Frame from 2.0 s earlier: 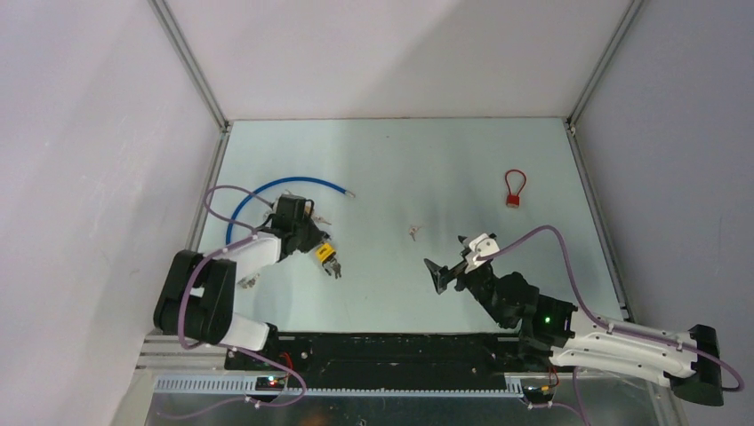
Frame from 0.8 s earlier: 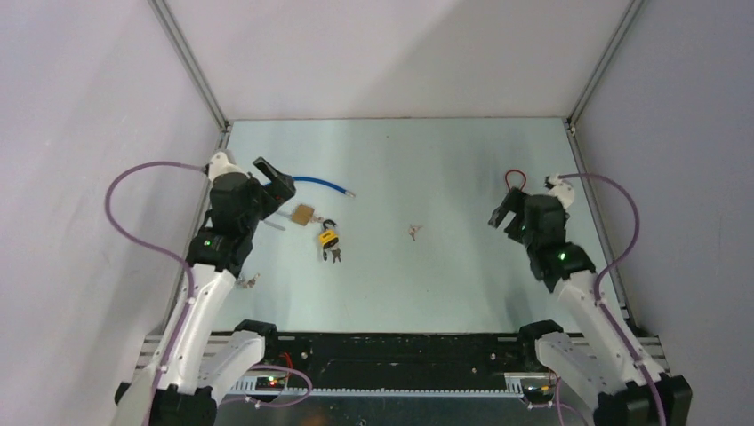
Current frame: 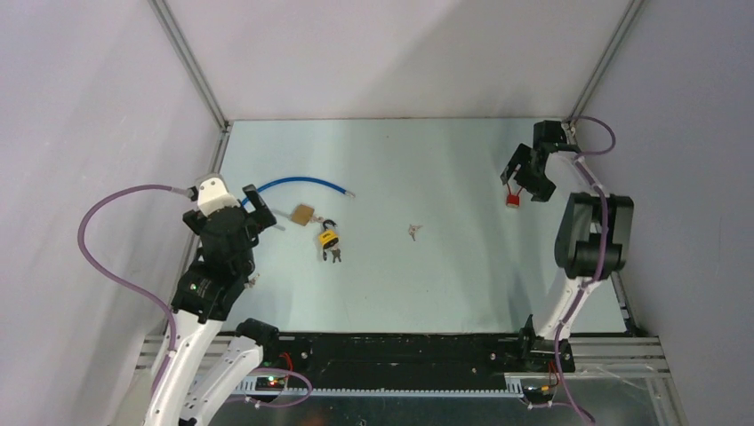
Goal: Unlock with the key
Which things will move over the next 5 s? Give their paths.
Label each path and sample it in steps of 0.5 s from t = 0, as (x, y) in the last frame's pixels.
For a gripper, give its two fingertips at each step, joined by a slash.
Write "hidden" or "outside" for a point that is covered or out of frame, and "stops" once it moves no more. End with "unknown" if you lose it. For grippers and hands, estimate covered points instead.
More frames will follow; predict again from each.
red cable padlock: (515, 189) (514, 190) (487, 192) (450, 199) (414, 224) (381, 247) stops
small silver keys: (413, 232) (413, 232) (413, 232) (413, 232) hidden hidden (413, 232) (413, 232) (411, 235) hidden (399, 252)
robot's left gripper: (220, 216)/(258, 199) (218, 216)/(256, 199) (220, 217)/(257, 202) (225, 217)/(262, 203) (234, 215)/(271, 203) (239, 214)/(276, 203) (244, 214)/(280, 204) (244, 214)/(280, 204) (252, 214)/(288, 205) (298, 224)/(325, 215) (338, 236)/(359, 227)
robot's right gripper: (507, 184)/(532, 198) (507, 197)/(523, 203) (498, 206)/(509, 209) (439, 209)/(451, 208) (386, 258)/(398, 254) (372, 258)/(399, 252) (402, 219)/(416, 220) (406, 227)/(416, 228) (413, 232)/(413, 232) (412, 247)/(412, 247) (398, 247)/(398, 247)

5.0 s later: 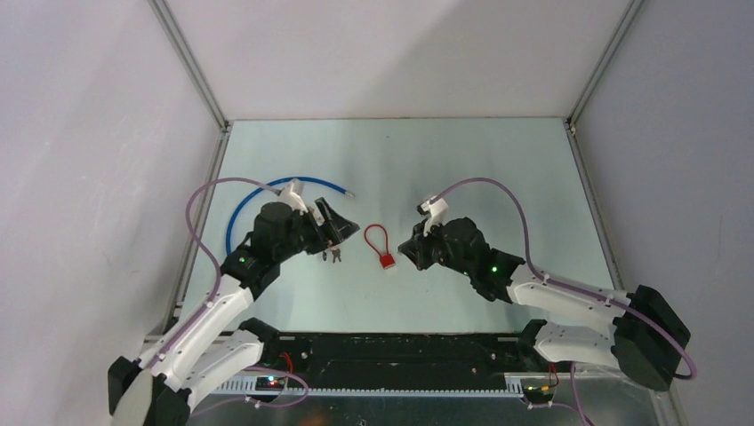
small silver keys: (399, 252) (398, 251) (419, 258) (432, 262) hidden hidden hidden hidden hidden hidden hidden
robot's left gripper: (335, 235)/(357, 226) (356, 238)/(376, 231) (344, 228)/(365, 221) (340, 229)/(362, 222) (323, 223)/(349, 220) (291, 215)/(324, 217) (284, 217)/(318, 217) (280, 216)/(314, 216) (280, 216)/(313, 215) (282, 216)/(315, 216) (304, 226)/(333, 224)
robot's right gripper: (399, 247)/(399, 247) (399, 245)/(399, 245) (414, 259)/(414, 259) (439, 261)/(453, 264) (429, 255)/(443, 250) (431, 264)/(440, 254) (431, 263)/(437, 256) (436, 244)/(439, 243) (434, 247)/(439, 246) (434, 250)/(434, 250) (424, 253)/(424, 253)

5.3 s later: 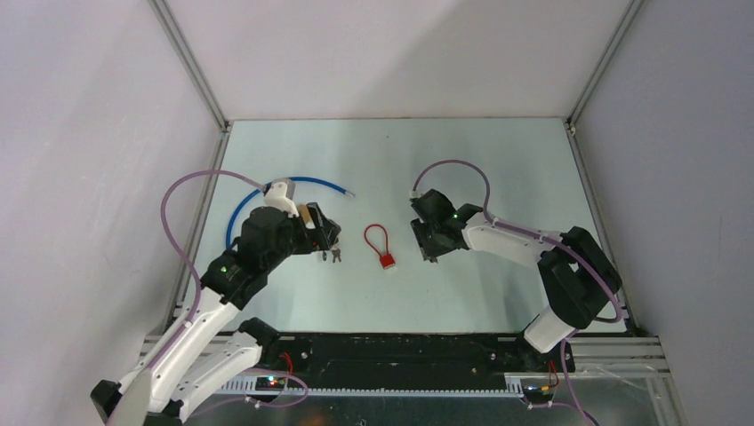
small silver keys: (432, 259) (432, 258) (431, 256) (417, 250) (403, 244) (391, 240) (386, 241) (385, 240) (384, 239) stops
robot's left gripper: (309, 229)/(337, 226) (310, 229)/(338, 226) (315, 230)/(342, 227) (338, 239)/(361, 232) (357, 234)/(374, 228) (368, 226)/(381, 224) (382, 230)/(387, 230) (382, 227)/(386, 227) (383, 226)/(383, 226) (380, 224)/(380, 224) (387, 219)/(387, 219)
robot's right gripper: (425, 255)/(437, 251) (431, 260)/(441, 257) (434, 258)/(434, 258) (419, 259)/(419, 259) (406, 246)/(406, 246) (392, 238)/(392, 238) (387, 236)/(387, 236) (385, 238)/(385, 238) (385, 237)/(385, 237) (385, 236)/(395, 231) (395, 233)/(402, 222)

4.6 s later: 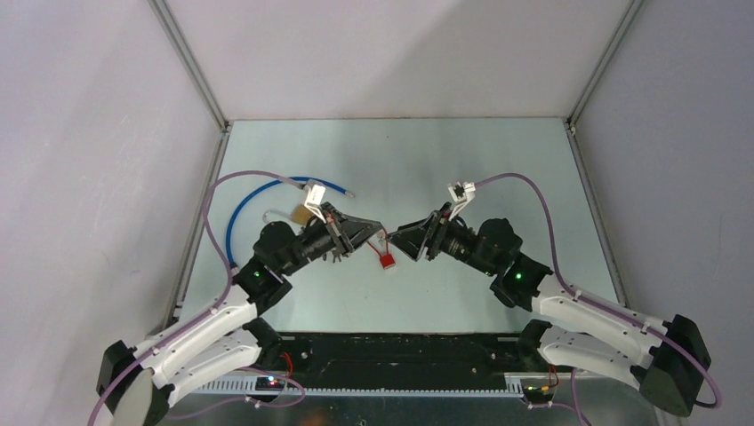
small silver keys: (383, 237) (387, 233) (390, 231) (394, 232) (394, 233) (397, 237) (408, 243) (420, 244) (429, 247) (432, 251) (429, 257)
robot's left gripper: (381, 223)/(381, 223) (389, 219)/(389, 219) (391, 216)/(391, 216) (395, 216)/(395, 216) (396, 216)/(396, 216) (376, 204)/(390, 215) (344, 224)/(372, 219) (360, 250)/(390, 241) (368, 260)/(395, 249) (370, 260)/(392, 253) (375, 257)/(385, 254)
robot's right gripper: (387, 236)/(397, 229) (395, 232)/(400, 223) (392, 228)/(394, 224) (392, 229)/(393, 227) (392, 228)/(392, 228) (397, 231)/(397, 231) (409, 241)/(409, 241) (421, 243)/(421, 243) (432, 245)/(432, 245) (433, 249)/(433, 249) (431, 255)/(431, 255)

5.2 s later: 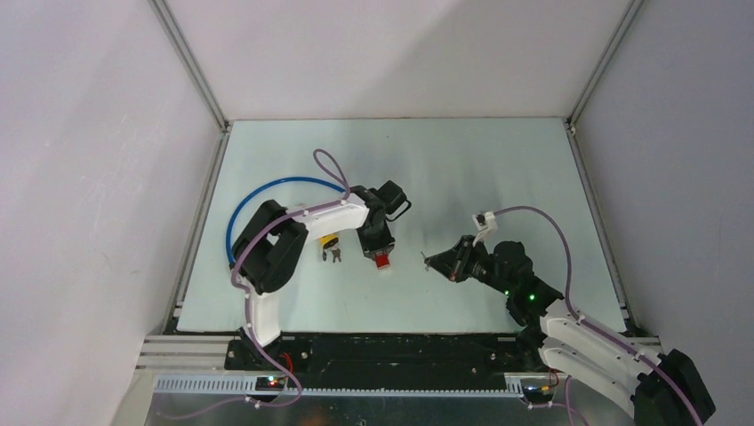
red cable padlock: (379, 248) (383, 230) (385, 231) (386, 230) (386, 229) (386, 228) (386, 228) (386, 228) (386, 229) (382, 234) (378, 238)
small silver keys: (425, 261) (411, 267) (402, 261) (400, 261) (400, 260) (400, 258) (400, 258) (398, 260) (401, 258) (404, 257) (408, 256)
robot's left gripper: (375, 256)/(385, 253) (380, 237)/(390, 231) (384, 239)/(393, 234) (385, 239)/(394, 234) (385, 239)/(394, 233) (386, 236)/(394, 231) (385, 237)/(394, 232) (385, 237)/(394, 231) (385, 237)/(394, 231) (385, 236)/(394, 230) (377, 240)/(386, 234)
robot's right gripper: (426, 260)/(426, 260) (412, 266)/(412, 266) (403, 260)/(403, 260) (400, 258)/(400, 258) (401, 257)/(401, 257) (402, 255)/(402, 255) (402, 255)/(402, 255) (400, 258)/(400, 258) (401, 255)/(401, 255) stops

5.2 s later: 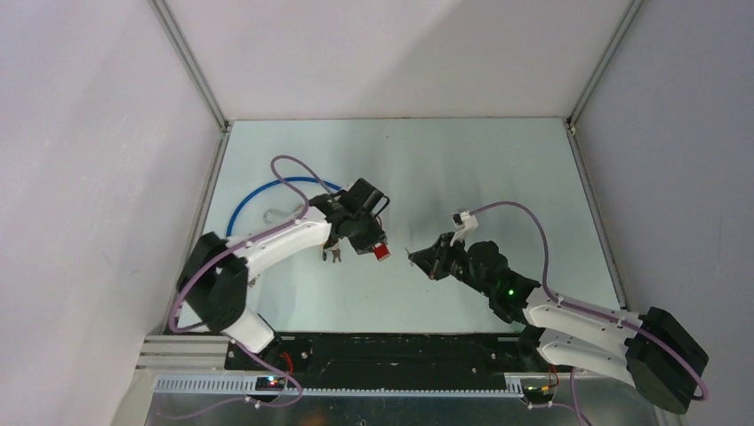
small silver keys: (409, 255) (413, 259) (413, 260) (413, 261) (407, 265) (402, 267) (399, 268) (401, 266) stops
robot's left gripper: (375, 248)/(384, 242) (369, 265)/(385, 257) (367, 261)/(384, 250) (373, 256)/(373, 256) (374, 248)/(374, 248) (380, 245)/(380, 245) (384, 241)/(384, 241) stops
robot's right gripper: (410, 255)/(410, 255) (415, 257)/(415, 257) (415, 257)/(415, 257) (414, 260)/(414, 260) (409, 263)/(409, 263) (403, 265)/(403, 265) (400, 266)/(400, 266) (403, 264)/(403, 264) stops

